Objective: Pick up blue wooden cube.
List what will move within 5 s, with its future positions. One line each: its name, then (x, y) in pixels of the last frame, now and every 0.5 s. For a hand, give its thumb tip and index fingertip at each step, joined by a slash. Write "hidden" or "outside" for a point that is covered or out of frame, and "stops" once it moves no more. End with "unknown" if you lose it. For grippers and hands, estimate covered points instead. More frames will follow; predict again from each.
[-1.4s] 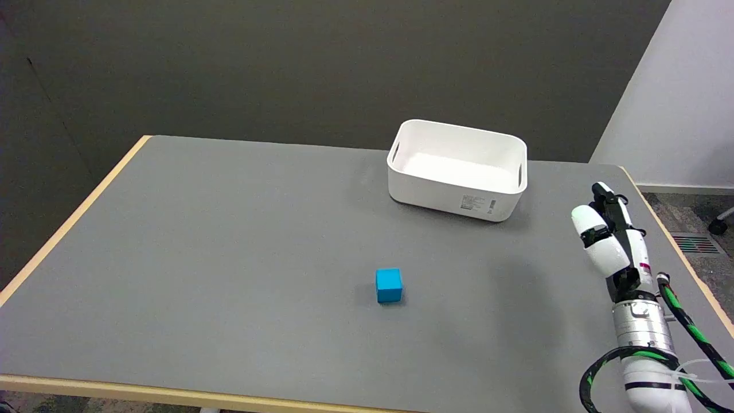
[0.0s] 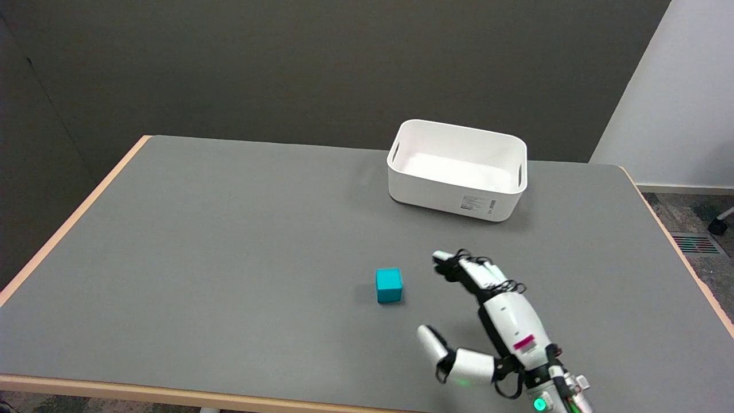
blue wooden cube: (389, 286) (389, 286) (389, 286) (389, 286) (389, 286) (389, 286) (389, 286) (389, 286) (390, 286) (391, 280) (399, 216)
white robot hand: (421, 328)/(435, 255) (394, 320)/(391, 248) (395, 291)/(384, 228) (406, 288)/(394, 229) (406, 298)/(393, 237) (386, 306)/(372, 245) (376, 311)/(362, 253) (374, 311)/(360, 255) (381, 301)/(371, 268) (380, 298)/(378, 264) (384, 234)/(390, 197)

